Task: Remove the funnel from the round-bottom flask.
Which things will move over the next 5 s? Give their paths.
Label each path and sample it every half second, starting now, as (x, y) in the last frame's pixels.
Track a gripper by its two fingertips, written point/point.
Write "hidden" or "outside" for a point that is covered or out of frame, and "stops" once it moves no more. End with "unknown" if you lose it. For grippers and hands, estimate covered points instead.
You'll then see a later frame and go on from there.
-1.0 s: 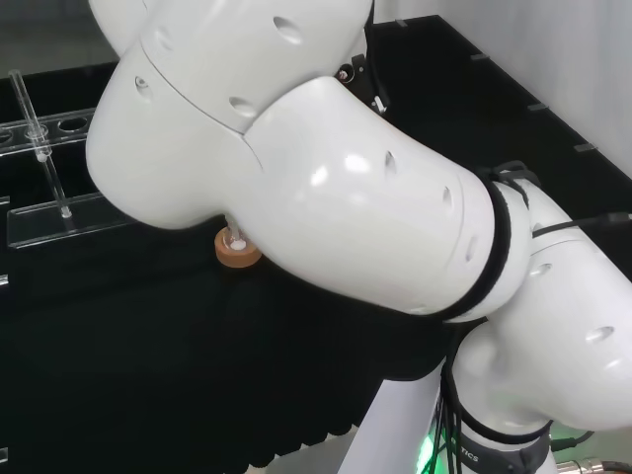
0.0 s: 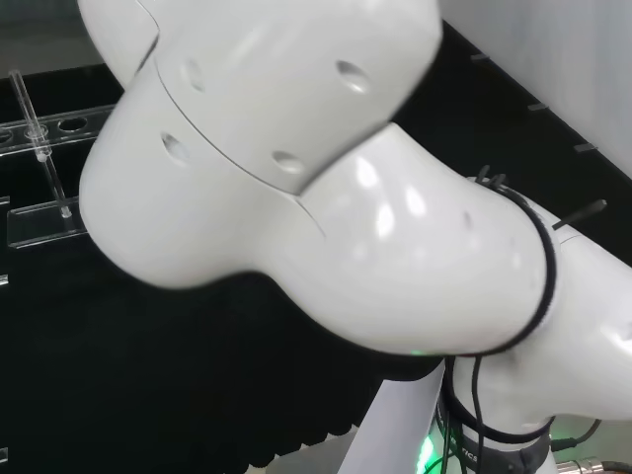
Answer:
robot gripper: (247, 178)/(276, 143) (235, 184)/(265, 149) (226, 188)/(255, 153) (218, 188)/(246, 153) (213, 188)/(241, 154) (211, 190)/(239, 156) (211, 192)/(239, 158) (217, 188)/(233, 170) (220, 182)/(230, 172) (216, 168)/(226, 158) (212, 145)/(222, 136)

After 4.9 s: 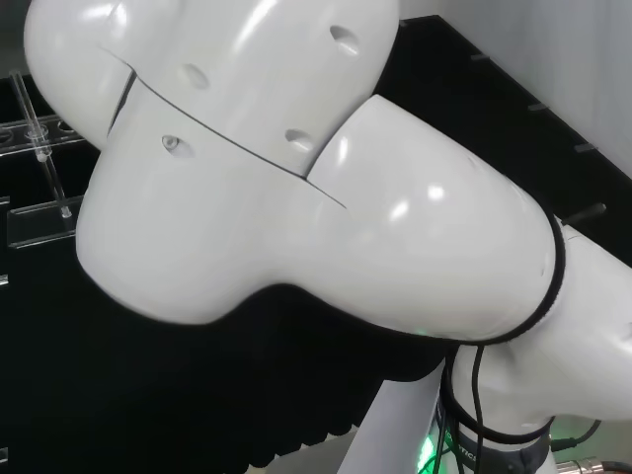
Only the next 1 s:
robot gripper: (212, 148)/(222, 138) (210, 135)/(220, 125) (208, 121)/(218, 111)

